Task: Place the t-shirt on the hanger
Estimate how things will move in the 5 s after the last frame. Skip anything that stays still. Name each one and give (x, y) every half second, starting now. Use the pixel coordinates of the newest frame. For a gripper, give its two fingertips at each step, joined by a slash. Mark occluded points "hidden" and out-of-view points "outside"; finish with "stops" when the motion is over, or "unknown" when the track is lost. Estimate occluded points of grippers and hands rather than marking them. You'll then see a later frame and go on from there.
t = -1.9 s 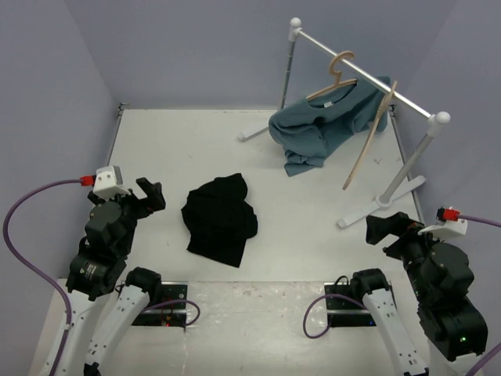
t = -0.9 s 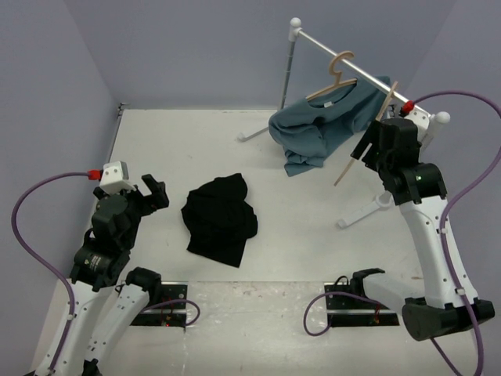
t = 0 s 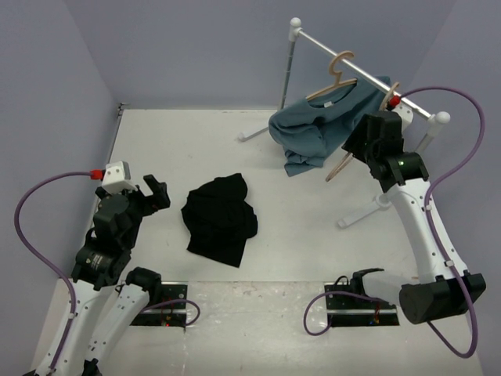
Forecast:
black t-shirt: (220, 219) (220, 219) (220, 219) (220, 219) (220, 219) (221, 219) (228, 204) (237, 180) (235, 194) (216, 209) (218, 210)
beige hanger: (369, 133) (370, 132) (367, 132) (369, 134) (361, 153) (346, 182) (352, 183) (363, 177) (368, 178) (358, 182) (349, 180)
robot's left gripper: (133, 191)/(164, 184) (135, 190)/(165, 183) (135, 190)/(165, 183) (143, 188)/(172, 183) (173, 196)/(200, 194) (210, 221)/(211, 221) (222, 145)/(222, 145) (239, 64)/(239, 64) (221, 89)/(221, 89) (118, 176)/(145, 163) (222, 163)/(247, 163)
robot's right gripper: (350, 142)/(367, 151) (347, 140)/(359, 147) (353, 144)/(356, 145) (361, 139)/(363, 139) (364, 177)/(365, 177) (349, 198)/(351, 198) (352, 198)/(354, 199) (366, 191)/(368, 192) (373, 193)/(375, 193) (362, 196)/(364, 197) (351, 193)/(353, 194)

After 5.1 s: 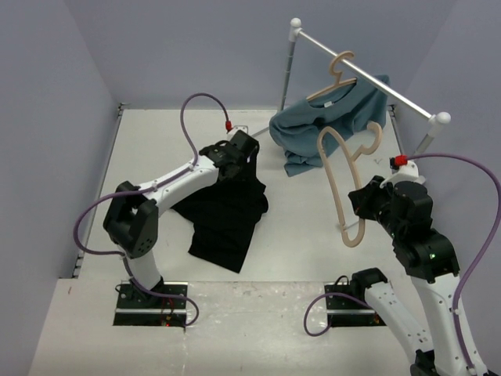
beige hanger: (347, 179) (342, 181) (336, 182) (331, 184) (325, 187) (323, 189) (320, 192) (319, 192) (312, 198) (301, 202) (289, 204)
robot's left gripper: (225, 174)/(248, 175) (234, 177)/(234, 177) (232, 178)/(232, 178) (217, 171)/(221, 171) (224, 180)/(240, 180) (230, 182)/(230, 182) (214, 177)/(238, 175) (233, 178)/(233, 178) (215, 186)/(215, 186) (199, 214)/(199, 214) (201, 211)/(206, 210)
robot's right gripper: (351, 193)/(353, 193) (350, 193)/(351, 194) (349, 194)/(350, 194) (338, 198)/(339, 198) (334, 199)/(336, 199) (333, 199)/(335, 199) (330, 202)/(331, 202) (330, 202)/(331, 202) (327, 204)/(329, 204) (311, 226)/(312, 225) (310, 211)/(311, 210)

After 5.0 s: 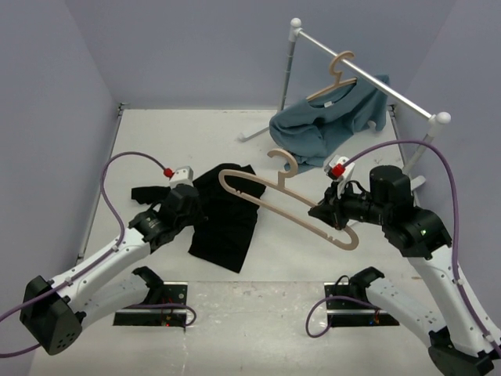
black t-shirt: (216, 210) (216, 210) (216, 210) (216, 210) (216, 210) (216, 210) (218, 207) (210, 211) (207, 217) (205, 218) (220, 211)
beige hanger: (288, 204) (303, 202) (301, 202) (276, 209) (275, 211) (261, 201) (234, 193) (246, 198) (230, 201) (236, 200) (259, 182)
robot's left gripper: (203, 210)/(204, 210) (189, 213)/(211, 206) (202, 211)/(203, 210) (204, 203)/(204, 203) (201, 201)/(201, 201) (206, 193)/(206, 193) (205, 165)/(205, 165) (203, 162)/(203, 162) (232, 172)/(232, 172) (215, 136)/(241, 149) (202, 137)/(225, 167)
robot's right gripper: (309, 211)/(310, 210) (319, 209)/(320, 208) (316, 208)/(317, 207) (296, 214)/(296, 213) (297, 215)/(297, 214) (284, 205)/(285, 203) (248, 201)/(248, 199) (265, 202)/(265, 200) (250, 204)/(249, 203) (253, 206)/(253, 204) (281, 189)/(281, 187)

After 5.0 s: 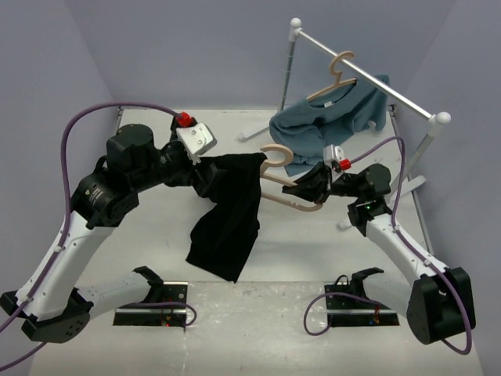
black t-shirt: (222, 210) (220, 213) (220, 214) (217, 219) (212, 226) (212, 232) (213, 232) (235, 221) (259, 211) (262, 201) (265, 203)
beige hanger: (261, 180) (265, 183) (269, 185) (248, 180) (233, 182) (235, 187) (228, 184) (229, 191) (236, 197) (263, 186) (270, 185)
robot's left gripper: (206, 138)/(227, 170) (244, 159)/(246, 190) (251, 182)/(251, 183) (229, 183)/(229, 184) (216, 203)/(217, 204) (221, 199)/(221, 200) (214, 196)/(214, 197) (212, 205)/(213, 205) (215, 213)/(216, 214) (242, 193)/(243, 194) (252, 189)/(252, 190)
robot's right gripper: (282, 190)/(282, 188) (290, 190)/(290, 189) (293, 191)/(293, 189) (295, 173)/(312, 153) (262, 201)/(271, 201) (227, 205)/(232, 207) (240, 198)/(240, 198) (277, 181)/(278, 181) (315, 160)/(316, 160) (304, 157)/(306, 156) (308, 163)/(324, 156)

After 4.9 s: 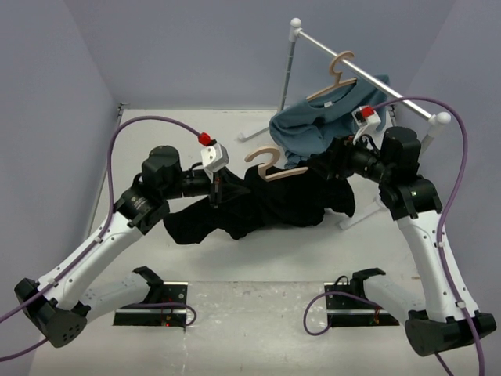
black t-shirt: (265, 201) (269, 211) (272, 215) (279, 206) (288, 208) (280, 205) (269, 207) (271, 206) (273, 211) (274, 218) (271, 216)
beige hanger: (268, 183) (277, 195) (279, 199) (294, 190) (300, 188) (301, 180) (298, 185) (296, 182) (291, 187) (288, 193) (281, 183)
robot's left gripper: (251, 187)/(251, 187) (261, 199)/(261, 200) (263, 203)/(263, 204) (207, 166)/(228, 187) (213, 187)/(217, 190) (177, 170)/(177, 170) (171, 166)/(171, 166) (165, 164)/(167, 162) (217, 139)/(230, 159) (304, 176)/(303, 190) (303, 183)/(303, 184)
robot's right gripper: (307, 161)/(323, 156) (287, 188)/(290, 164) (276, 172)/(276, 171) (297, 158)/(297, 157) (305, 153)/(306, 152) (315, 145)/(315, 145) (320, 162)/(321, 161) (318, 169)/(319, 168) (311, 162)/(312, 161) (306, 172)/(307, 171) (306, 182)/(312, 162)

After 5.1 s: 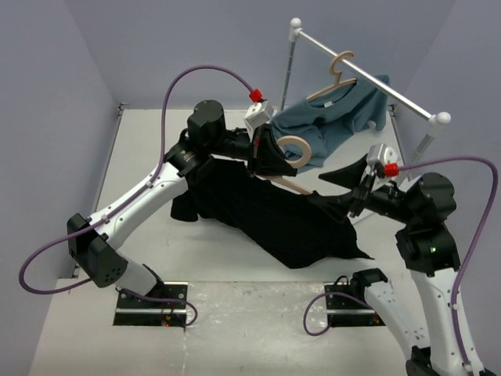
black t-shirt: (269, 214) (266, 212) (270, 205) (307, 193) (349, 212) (331, 213) (327, 201) (326, 193) (327, 185) (329, 175) (331, 172)
beige hanger: (278, 178) (276, 179) (291, 169) (350, 161) (401, 162) (377, 146) (377, 128) (374, 122) (366, 117) (363, 112) (365, 111)
robot's left gripper: (297, 173)/(297, 173) (294, 174)/(294, 174) (296, 141)/(294, 165) (79, 119)/(98, 108) (122, 162)/(152, 155) (152, 178)/(183, 179) (164, 185)/(193, 190) (170, 186)/(199, 191) (170, 189)/(199, 194) (168, 189)/(197, 194) (146, 190)/(177, 186)
robot's right gripper: (310, 195)/(318, 175) (301, 204)/(304, 195) (309, 200)/(310, 199) (366, 202)/(368, 201) (390, 213)/(392, 213) (357, 179)/(359, 180) (361, 148)/(363, 149) (359, 144)/(361, 145) (345, 140)/(346, 141) (334, 135)/(347, 146) (356, 156)/(388, 166)

